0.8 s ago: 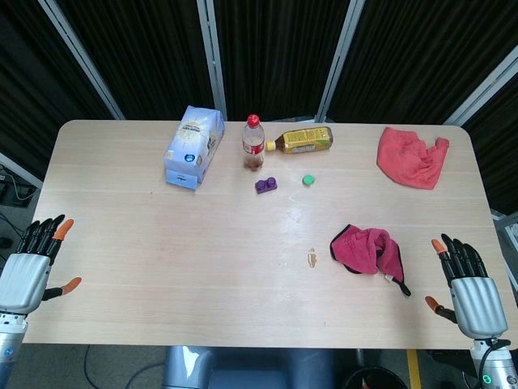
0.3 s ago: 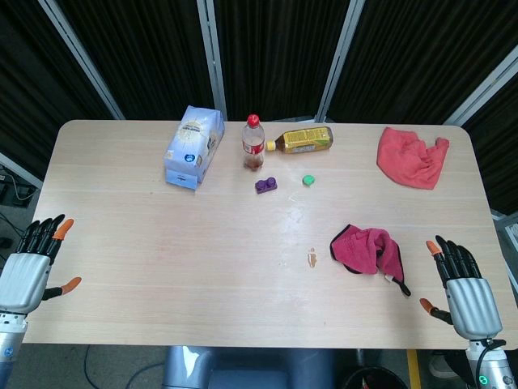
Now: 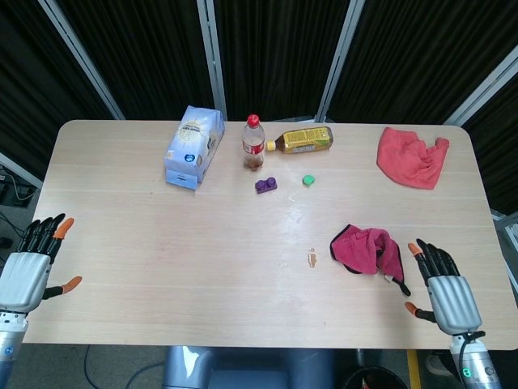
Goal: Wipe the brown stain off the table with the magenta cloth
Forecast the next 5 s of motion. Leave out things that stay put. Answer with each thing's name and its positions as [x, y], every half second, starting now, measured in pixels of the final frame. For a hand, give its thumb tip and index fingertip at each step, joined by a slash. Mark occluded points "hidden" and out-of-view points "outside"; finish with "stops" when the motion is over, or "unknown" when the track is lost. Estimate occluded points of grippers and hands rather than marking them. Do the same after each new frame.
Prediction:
magenta cloth with black trim: [368, 253] [368, 253] [368, 253] [368, 253] [361, 256] [332, 266] [301, 275] [334, 261] [359, 251] [325, 256] [365, 228]
right robot hand: [406, 303]/[409, 244] [373, 296]/[372, 241] [369, 282]/[367, 226] [367, 273]/[366, 229] [358, 270]/[357, 239] [328, 279]/[323, 256] [300, 289]/[293, 266] [341, 269]/[337, 246] [362, 259]/[359, 237] [330, 269]/[323, 247] [372, 239]/[370, 216]

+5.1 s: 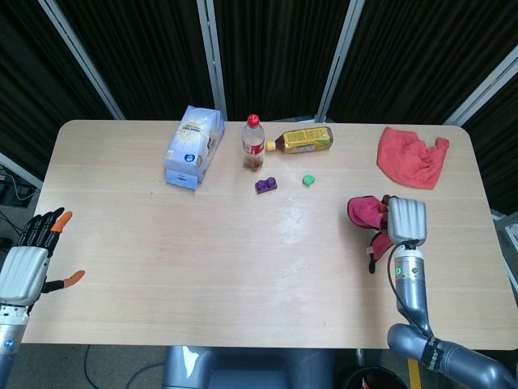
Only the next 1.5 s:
magenta cloth with black trim: [376, 221] [363, 232] stops
right robot hand: [384, 231]/[382, 208] [381, 241]/[382, 183] [406, 259]/[408, 201] [431, 281]/[439, 222]

